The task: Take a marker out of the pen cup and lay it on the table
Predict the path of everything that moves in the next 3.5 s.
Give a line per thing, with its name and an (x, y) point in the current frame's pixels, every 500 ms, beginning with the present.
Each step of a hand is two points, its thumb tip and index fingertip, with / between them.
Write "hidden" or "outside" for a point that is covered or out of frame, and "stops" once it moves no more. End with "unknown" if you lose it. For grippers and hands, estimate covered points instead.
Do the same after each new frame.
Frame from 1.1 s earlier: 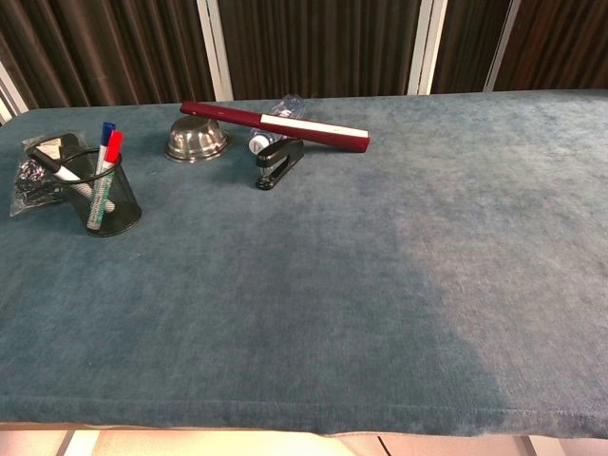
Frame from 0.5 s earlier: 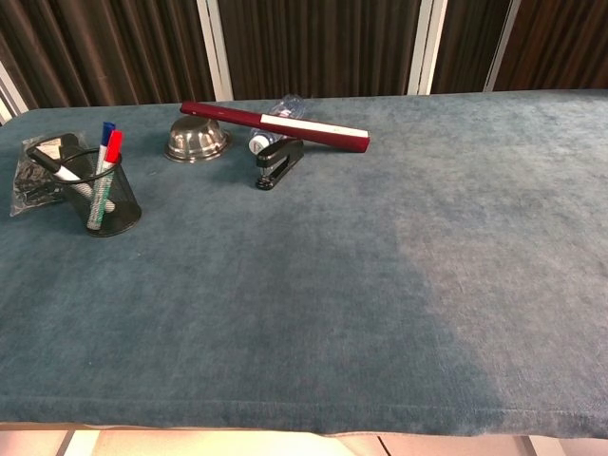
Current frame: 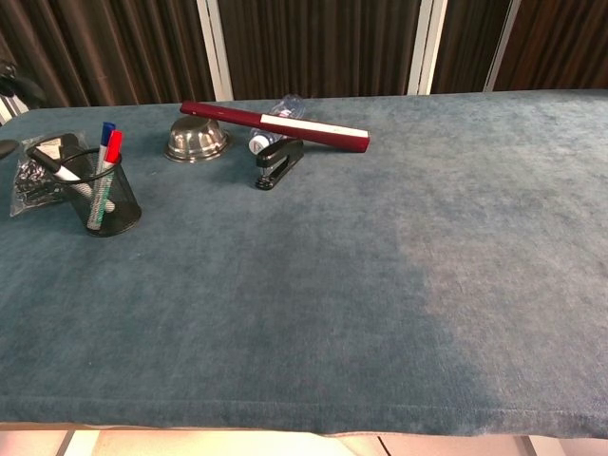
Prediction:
white marker with black cap: (71, 180) (71, 180) (72, 179) (68, 171) (90, 136) (174, 105) (260, 166) (239, 195)
five-fingered robot hand: (16, 144)/(43, 101) (47, 171)/(65, 140) (47, 171)/(58, 152) (41, 161)/(50, 146) (61, 125)/(69, 109) (140, 92)/(147, 72) (242, 145)/(250, 115) (231, 141)/(243, 58)

